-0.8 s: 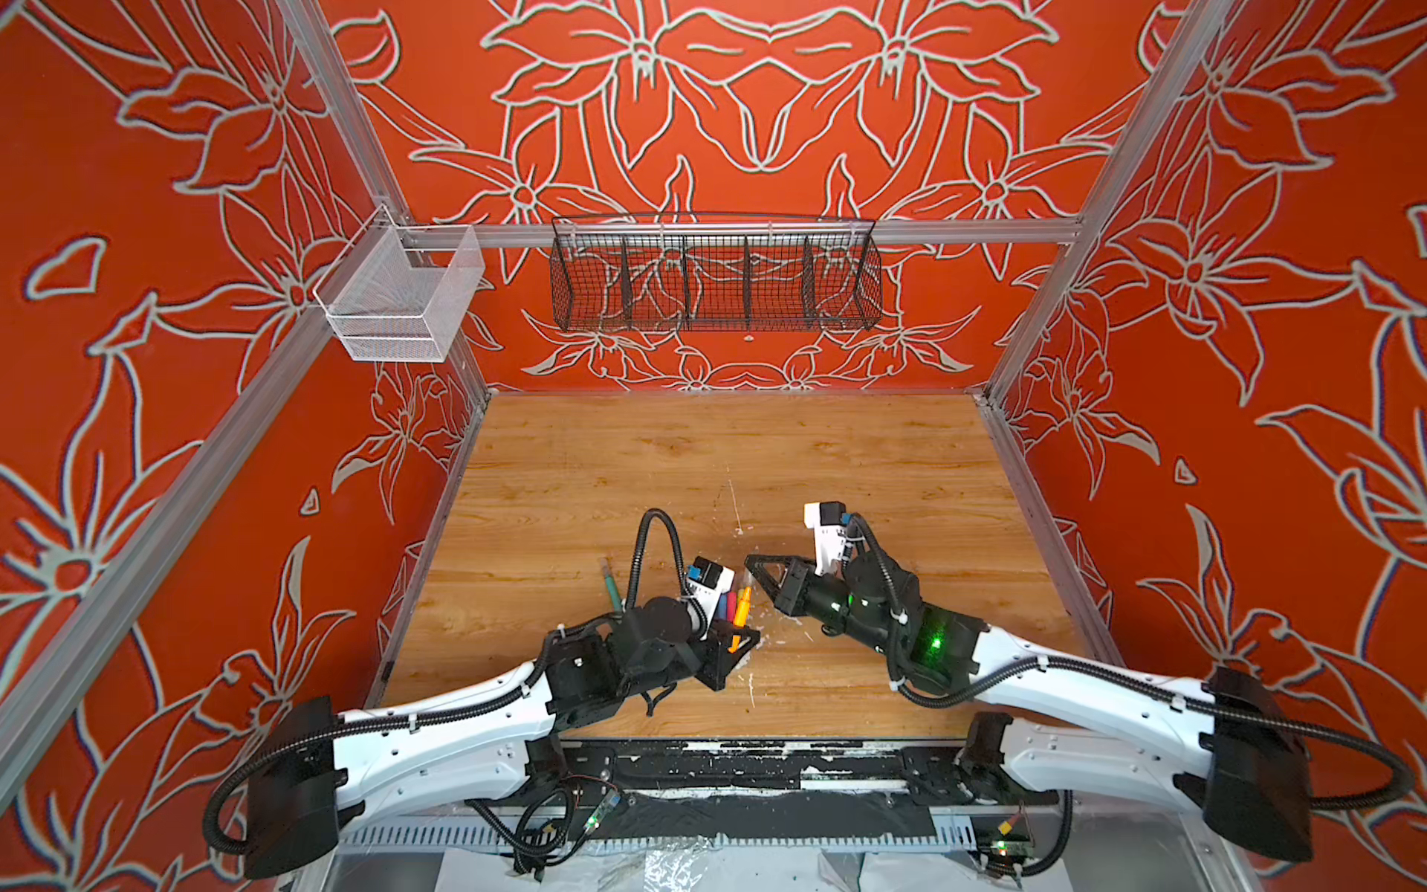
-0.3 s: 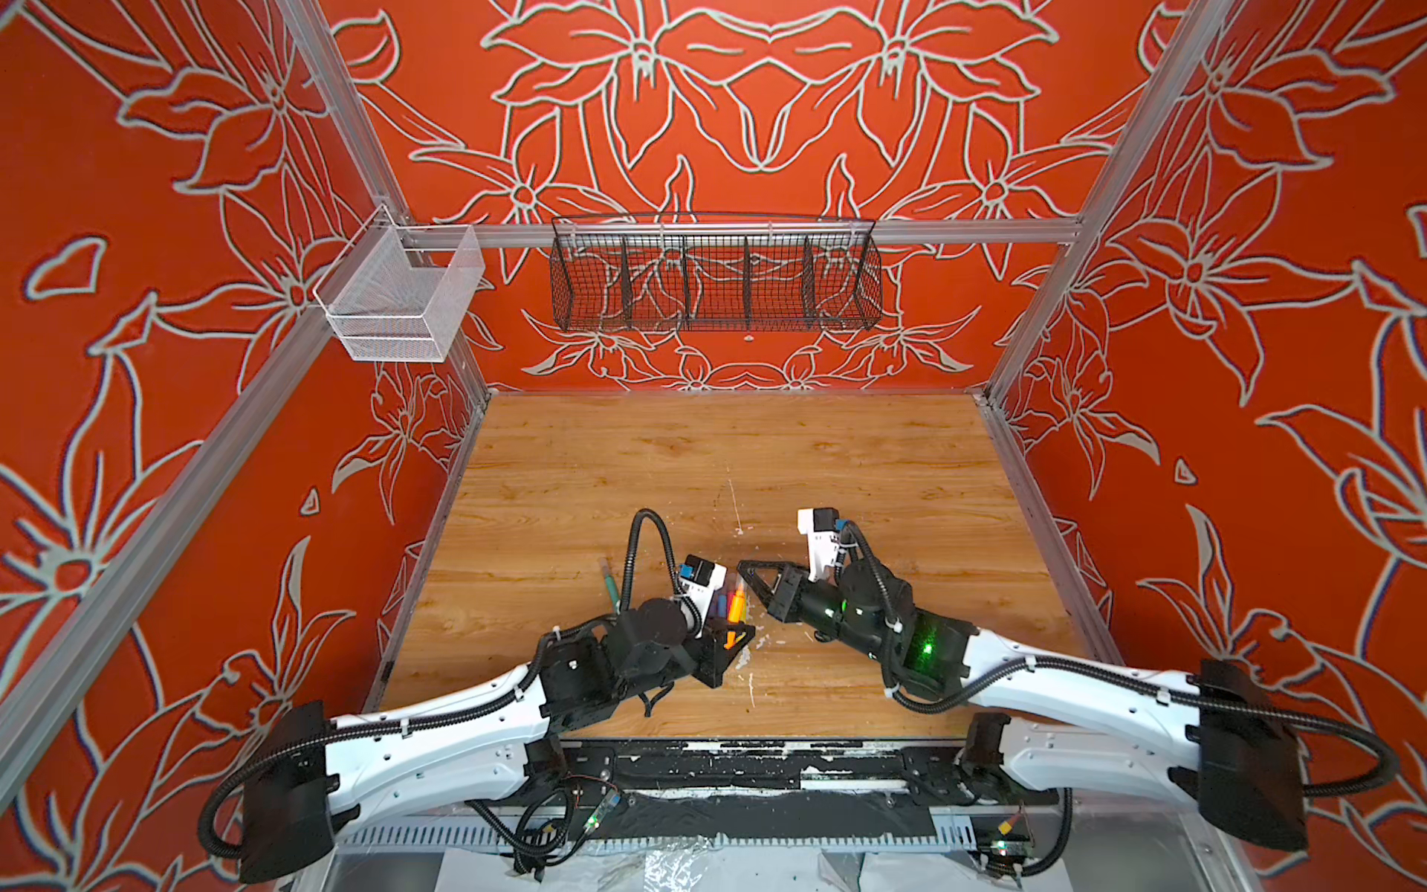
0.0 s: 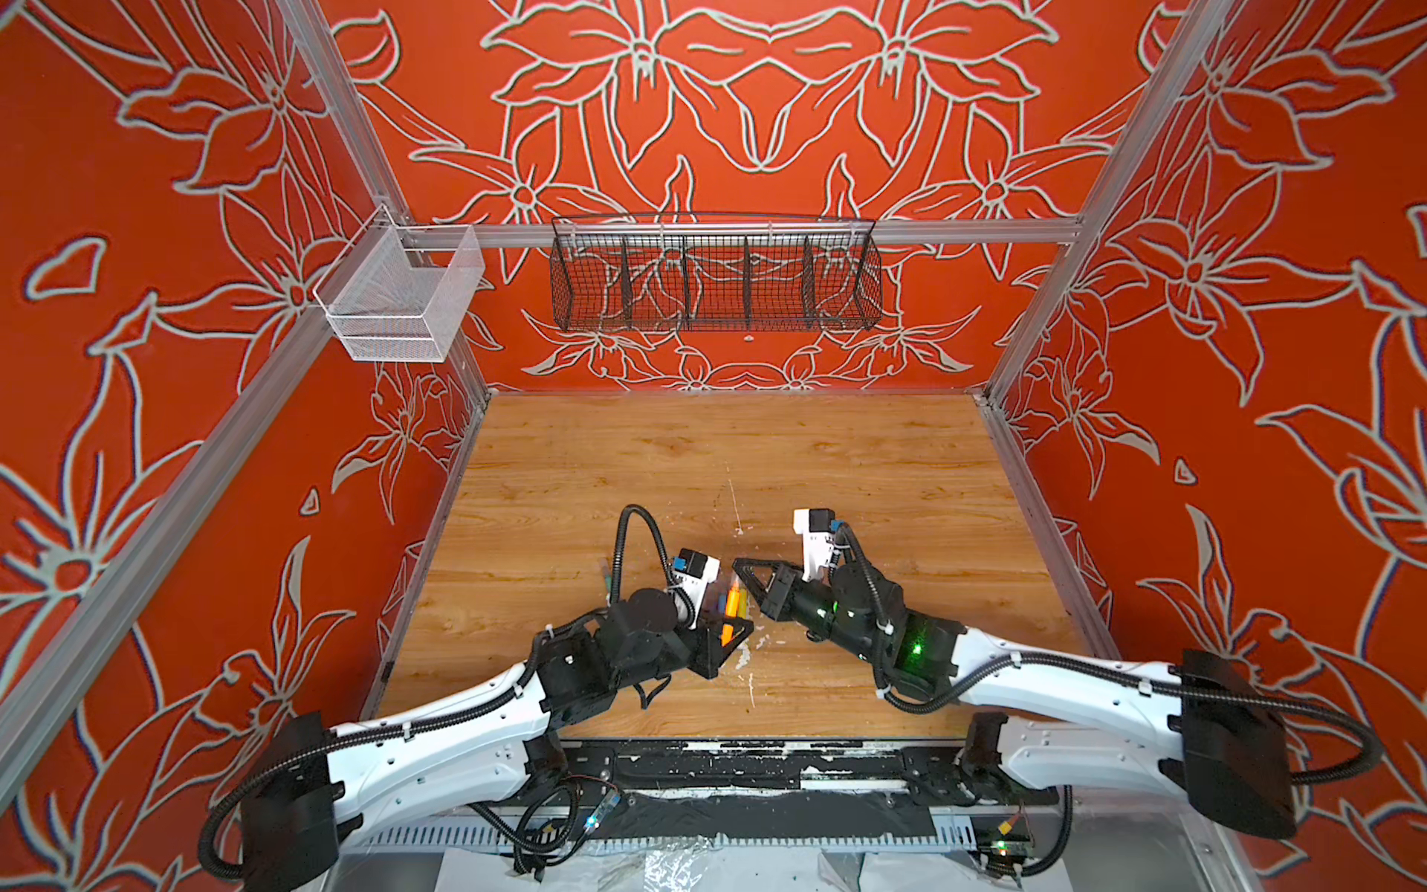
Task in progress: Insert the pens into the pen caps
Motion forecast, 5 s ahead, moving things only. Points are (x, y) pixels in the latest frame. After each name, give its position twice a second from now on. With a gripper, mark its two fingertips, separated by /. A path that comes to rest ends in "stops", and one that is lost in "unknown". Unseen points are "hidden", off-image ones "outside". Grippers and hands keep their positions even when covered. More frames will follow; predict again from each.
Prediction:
orange pen: (731, 611) (729, 611) (730, 611) (731, 611) (730, 595) (724, 575) (702, 579) hidden hidden (700, 624) (700, 624)
translucent pen cap: (736, 573) (736, 573) (737, 576) (738, 578) (737, 563) (730, 544) (706, 550) hidden hidden (702, 591) (702, 591)
left gripper: (751, 631)/(745, 620) (751, 627)/(742, 615) (753, 627)/(744, 615) (754, 627)/(745, 615) (751, 611)/(743, 599) (745, 592)/(738, 579) (720, 595)/(708, 585) (700, 622)/(687, 615) (704, 621)/(688, 615) (667, 579)/(643, 582) (605, 523)/(570, 532)
right gripper: (736, 569)/(738, 560) (736, 582)/(740, 571) (734, 568)/(737, 558) (730, 559)/(734, 550) (726, 543)/(730, 534) (723, 524)/(728, 513) (760, 524)/(759, 497) (834, 529)/(838, 484) (880, 527)/(901, 506) (906, 526)/(939, 520) (903, 524)/(939, 521)

